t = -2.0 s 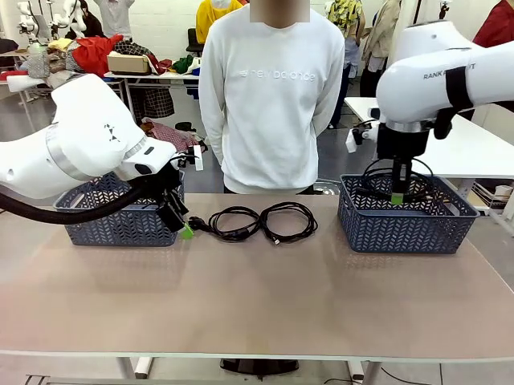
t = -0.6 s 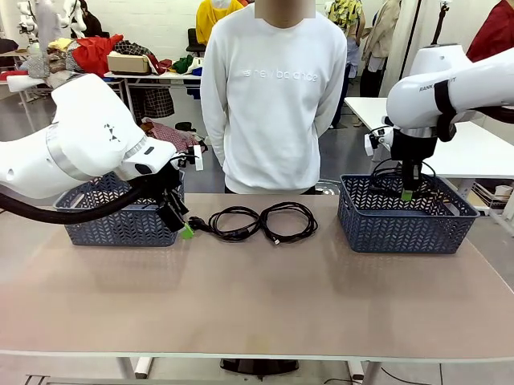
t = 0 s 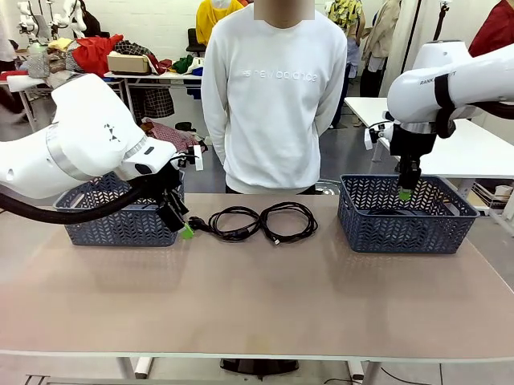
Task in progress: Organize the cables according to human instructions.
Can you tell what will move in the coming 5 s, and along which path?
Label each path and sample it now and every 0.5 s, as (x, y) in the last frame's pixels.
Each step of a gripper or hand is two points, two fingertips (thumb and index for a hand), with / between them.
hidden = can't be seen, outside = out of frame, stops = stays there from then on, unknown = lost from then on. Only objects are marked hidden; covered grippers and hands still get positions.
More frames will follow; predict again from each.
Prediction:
robot's right gripper: (404, 186)/(405, 199) (403, 183)/(404, 199) (403, 183)/(404, 200) (401, 182)/(401, 199) (383, 184)/(376, 198) (361, 201)/(351, 219) (352, 209)/(341, 228) stops

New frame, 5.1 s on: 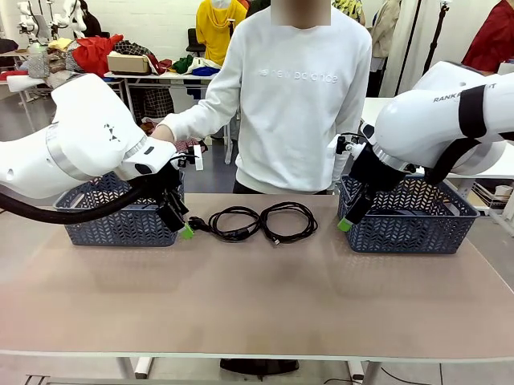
hand on the left: (158, 157)/(145, 170) (157, 161)/(144, 174) (155, 164)/(143, 178) (154, 167)/(142, 181) (153, 169)/(141, 182) (153, 171)/(140, 183) (153, 172)/(141, 183) (155, 173)/(144, 185) stops
robot's left gripper: (190, 235)/(187, 213) (190, 235)/(187, 213) (190, 235)/(187, 213) (191, 229)/(195, 205) (198, 223)/(208, 201) (203, 223)/(214, 202) (204, 223)/(214, 202) (204, 230)/(217, 209) (209, 236)/(222, 216) (214, 239)/(228, 220) (211, 242)/(226, 224)

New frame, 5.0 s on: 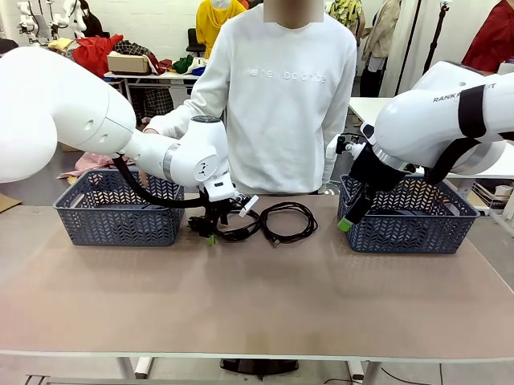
black power cord with plug: (228, 224) (228, 224) (226, 220) (224, 217) (225, 207) (214, 186) (184, 168) (166, 167) (162, 169) (153, 170) (133, 176)
hand on the left: (155, 173)/(146, 187) (155, 172)/(144, 186) (160, 162)/(150, 174) (165, 151)/(156, 163) (176, 140)/(166, 152) outside (225, 194)/(220, 203) stops
robot's left gripper: (211, 242)/(226, 224) (214, 242)/(224, 230) (218, 237)/(221, 233) (217, 236)/(220, 233) (219, 218)/(222, 216) (218, 192)/(221, 190) (182, 178)/(185, 175) (156, 178)/(158, 175) (158, 180)/(161, 176) (152, 182)/(154, 178) (128, 187)/(131, 183)

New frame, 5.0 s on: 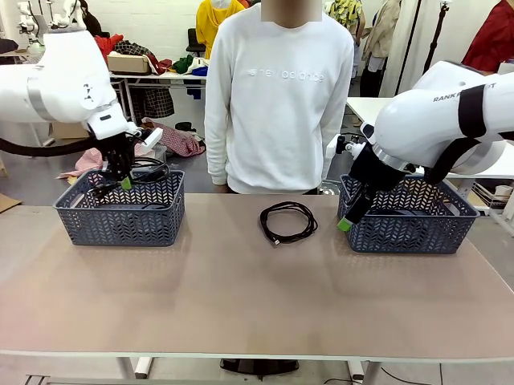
black power cord with plug: (133, 176) (127, 181) (130, 190) (135, 214) stops
robot's left gripper: (128, 187)/(131, 183) (123, 194)/(125, 190) (122, 198)/(127, 190) (118, 199)/(130, 181) (116, 200)/(131, 180) (116, 200)/(131, 180) (118, 200)/(132, 180) (155, 201)/(163, 179) (179, 222)/(185, 199) (184, 236)/(188, 213) (185, 236)/(188, 214)

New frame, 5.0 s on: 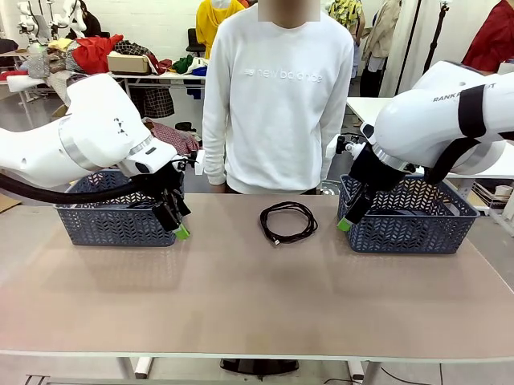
hand on the left: (225, 193)/(220, 202) (224, 187)/(217, 193) (198, 172)/(188, 182) (163, 161)/(150, 174) (157, 156)/(144, 170) (154, 161)/(141, 177) (152, 166)/(139, 182) (150, 169)/(138, 187) (150, 168)/(139, 185) stops
robot's left gripper: (185, 236)/(188, 214) (185, 236)/(189, 214) (185, 236)/(189, 214) (185, 236)/(189, 214) (185, 236)/(189, 214) (183, 236)/(189, 213) (198, 222)/(214, 202) (214, 216)/(232, 200) (218, 214)/(236, 197) (220, 215)/(239, 199) (225, 217)/(248, 204)

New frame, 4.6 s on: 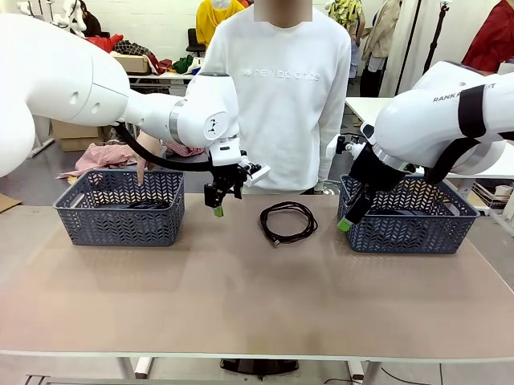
hand on the left: (151, 168)/(141, 185) (152, 168)/(143, 185) (154, 169)/(145, 186) (156, 170)/(147, 187) (158, 171)/(150, 188) (159, 171)/(151, 188) (159, 172)/(152, 189) (160, 172)/(152, 191) (160, 172)/(153, 191) outside outside
robot's left gripper: (220, 215)/(239, 199) (229, 217)/(252, 205) (243, 218)/(269, 210) (247, 218)/(272, 210) (248, 220)/(274, 212) (252, 226)/(278, 220) (253, 229)/(279, 223) (253, 230)/(279, 224) (258, 232)/(275, 228) (265, 229)/(269, 229) (266, 226)/(269, 225)

